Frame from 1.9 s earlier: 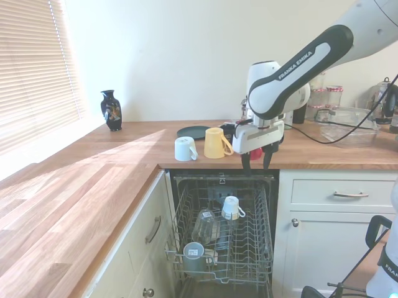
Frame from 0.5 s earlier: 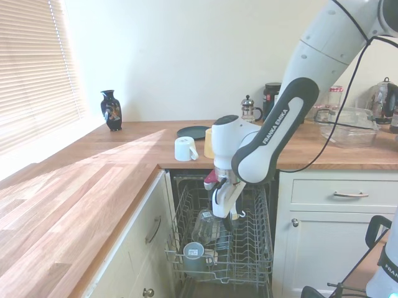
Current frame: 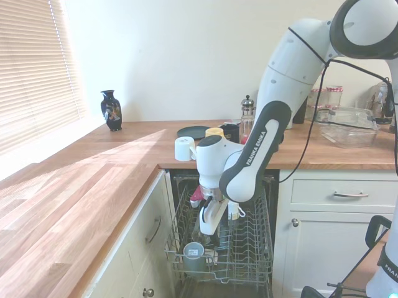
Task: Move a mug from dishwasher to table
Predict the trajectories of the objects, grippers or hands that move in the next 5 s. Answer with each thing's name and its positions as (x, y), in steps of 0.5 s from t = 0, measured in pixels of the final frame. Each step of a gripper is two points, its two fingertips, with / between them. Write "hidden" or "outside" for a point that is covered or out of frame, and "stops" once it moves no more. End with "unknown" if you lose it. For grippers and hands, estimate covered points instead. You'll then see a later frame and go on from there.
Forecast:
blue-gray mug: (195, 259) (195, 259) (195, 259) (195, 260) (195, 261) (195, 261) (195, 261) (195, 262) (195, 262) (195, 262) (193, 242)
gripper: (225, 226)/(217, 243) (219, 236)/(213, 254) (218, 236)/(213, 254) (221, 238)/(217, 256) (218, 246)/(214, 264) (217, 251)/(213, 268) (215, 256)/(211, 273) (214, 255)/(210, 272) (212, 263)/(210, 272) (209, 267)/(208, 270) (206, 259)/(206, 260)

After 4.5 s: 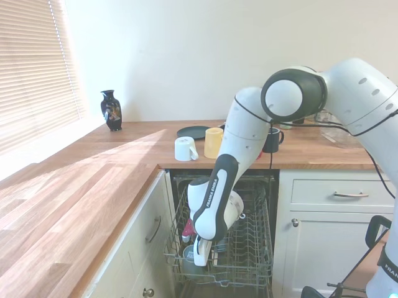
blue-gray mug: (195, 262) (193, 242) (192, 221) (199, 201) (210, 181) (222, 161) (243, 154) (272, 155) (294, 155) (305, 153) (310, 149)
gripper: (209, 267)/(208, 270) (206, 259)/(206, 260) (204, 230)/(203, 231) (204, 193)/(203, 194) (207, 161)/(206, 162) (227, 152)/(226, 153) (261, 163)/(260, 164) (287, 165)/(285, 166) (307, 161)/(305, 162) (318, 161)/(316, 162) (324, 155)/(322, 156)

